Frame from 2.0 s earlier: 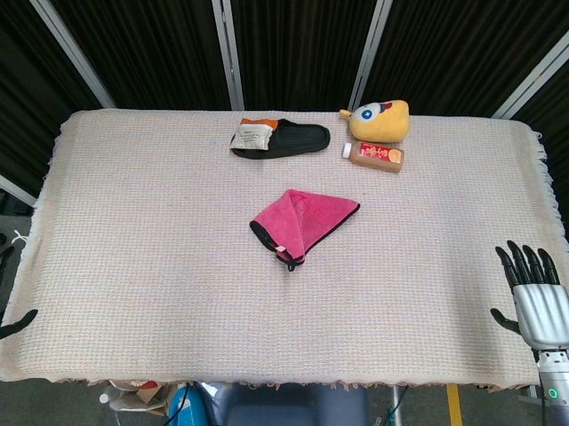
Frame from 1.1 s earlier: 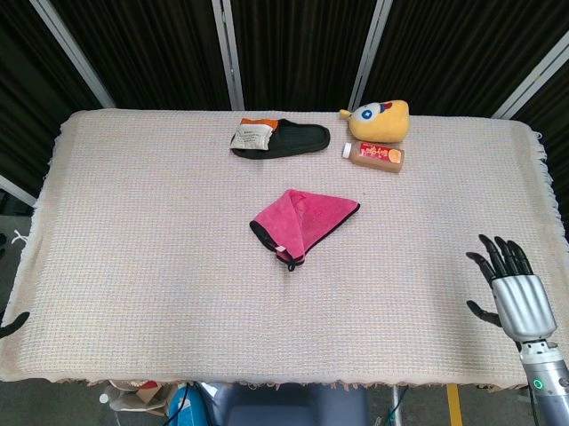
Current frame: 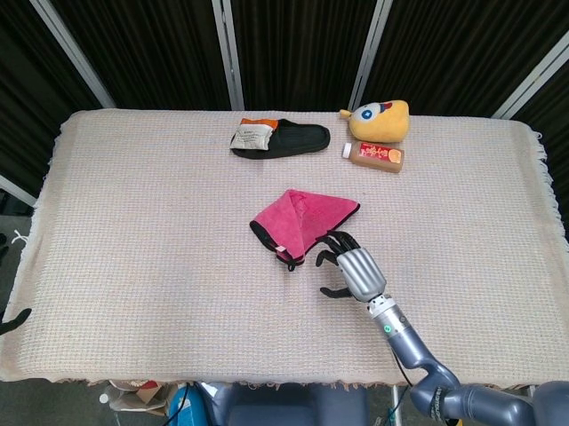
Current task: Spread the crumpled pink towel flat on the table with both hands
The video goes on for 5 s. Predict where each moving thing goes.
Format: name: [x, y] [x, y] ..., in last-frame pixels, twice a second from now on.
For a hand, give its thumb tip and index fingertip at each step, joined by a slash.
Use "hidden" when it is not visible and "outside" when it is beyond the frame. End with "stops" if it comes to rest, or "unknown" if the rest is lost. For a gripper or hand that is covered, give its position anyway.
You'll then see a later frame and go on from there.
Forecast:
pink towel with black back: [300, 222] [300, 222] [300, 222] [300, 222] [300, 222] [301, 220] [302, 203] [301, 174] [298, 182] [297, 180] [300, 184]
left robot hand: [30, 310]/[8, 248] [30, 310]/[8, 248] [29, 311]/[6, 248] [28, 311]/[5, 248] [33, 311]/[8, 248] [43, 302]/[20, 241] [66, 284]/[45, 223] [76, 275]/[57, 215] [88, 263]/[69, 202] [110, 229]/[89, 166] [154, 197]/[137, 135]
right robot hand: [321, 289]/[317, 265] [302, 280]/[298, 261] [291, 270]/[290, 263] [288, 267]/[287, 263] [294, 246]/[293, 240] [292, 192]/[291, 185] [283, 154]/[281, 147] [292, 122]/[289, 114] [290, 115]/[288, 107] [292, 121]/[291, 113] [295, 120]/[293, 112]

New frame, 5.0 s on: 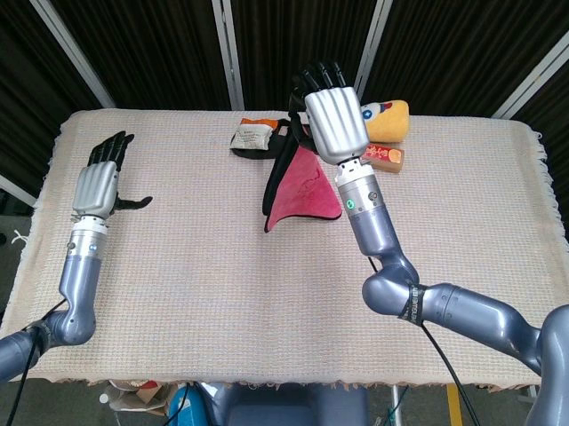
left robot hand: [151, 198]/[133, 135] [196, 190]/[184, 129] [234, 199]/[227, 139] [262, 209]/[255, 148] [280, 218]/[275, 157] [286, 228]/[283, 166] [285, 231]/[282, 171] [282, 229]/[279, 171] [281, 220]/[280, 175] [283, 213]/[282, 175] [282, 213]/[284, 191]
right robot hand: [294, 120]/[293, 112] [300, 122]/[299, 114] [305, 125]/[304, 117] [304, 129]/[303, 121] [306, 129]/[305, 121] [310, 127]/[308, 119] [306, 129]/[304, 121] [302, 132]/[301, 124] [304, 131]/[303, 123] [314, 128]/[313, 120] [322, 126]/[321, 118]

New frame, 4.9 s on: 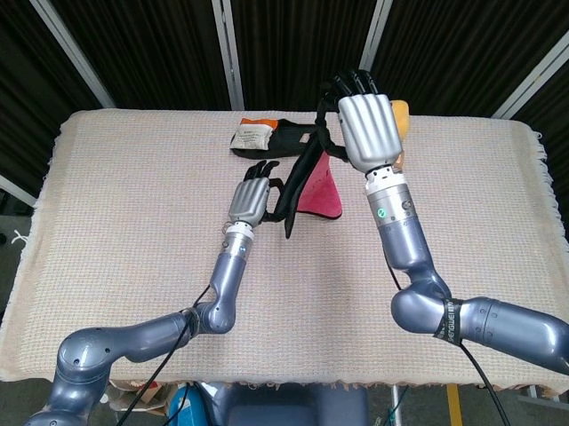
pink towel with black back: [309, 185] [309, 183] [308, 180] [306, 177] [304, 172] [303, 166] [306, 165] [308, 171] [309, 190] [302, 207] [294, 217]
left robot hand: [283, 214]/[284, 192] [280, 210]/[282, 188] [273, 204]/[274, 183] [262, 189]/[262, 166] [251, 177]/[249, 152] [250, 168]/[248, 144] [250, 167]/[249, 144] [254, 172]/[254, 149] [255, 189]/[255, 170] [247, 214]/[246, 201] [239, 234]/[237, 222]
right robot hand: [321, 127]/[320, 119] [325, 124]/[324, 117] [330, 126]/[329, 119] [344, 128]/[344, 121] [357, 136]/[357, 129] [373, 143]/[373, 137] [380, 134]/[381, 127] [379, 138]/[380, 131] [371, 164]/[370, 158] [365, 198]/[364, 191] [363, 224]/[363, 217]

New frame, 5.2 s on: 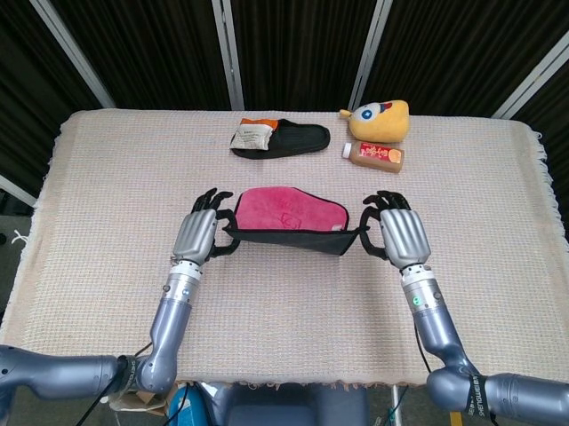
pink towel with black back: [292, 220] [292, 226] [292, 231] [291, 236] [289, 241] [287, 245] [284, 251] [282, 256] [281, 260] [281, 263] [282, 265]
left robot hand: [236, 240]/[235, 227] [242, 252]/[240, 241] [244, 263]/[243, 254] [243, 272]/[242, 263] [240, 278]/[239, 269] [237, 285]/[236, 276] [234, 293]/[234, 284] [232, 302]/[232, 294] [232, 308]/[231, 300] [234, 313]/[233, 306] [236, 317]/[235, 309]
right robot hand: [363, 233]/[363, 226] [360, 243]/[360, 237] [359, 250]/[359, 244] [357, 258]/[357, 252] [354, 266]/[354, 260] [353, 274]/[353, 268] [353, 285]/[352, 279] [354, 295]/[353, 290] [355, 301]/[355, 296] [358, 305]/[358, 300] [360, 307]/[360, 301]

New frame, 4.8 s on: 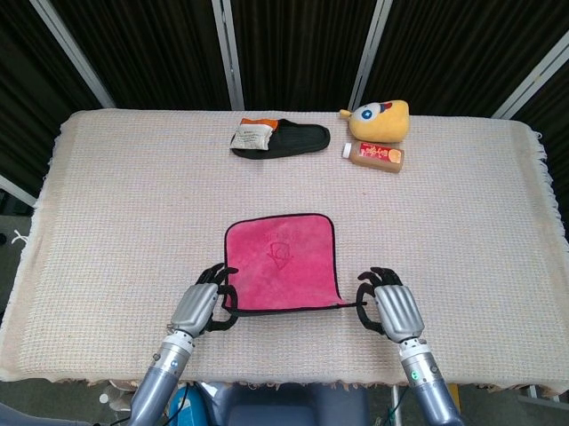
pink towel with black back: [282, 264] [282, 268] [282, 274] [282, 274] [282, 274] [282, 274] [282, 274] [282, 274] [278, 274] stops
left robot hand: [236, 315]/[235, 308] [237, 321]/[237, 309] [235, 325]/[240, 294] [214, 314]/[220, 264] [200, 284]/[215, 245] [200, 265]/[220, 238] [214, 258]/[233, 232] [221, 266]/[241, 242] [214, 266]/[235, 241] [211, 265]/[231, 237] [218, 270]/[239, 230]
right robot hand: [359, 307]/[359, 302] [363, 308]/[360, 296] [369, 308]/[363, 272] [381, 293]/[381, 249] [406, 267]/[399, 228] [425, 249]/[413, 214] [428, 247]/[416, 214] [431, 249]/[418, 215] [429, 251]/[416, 218] stops

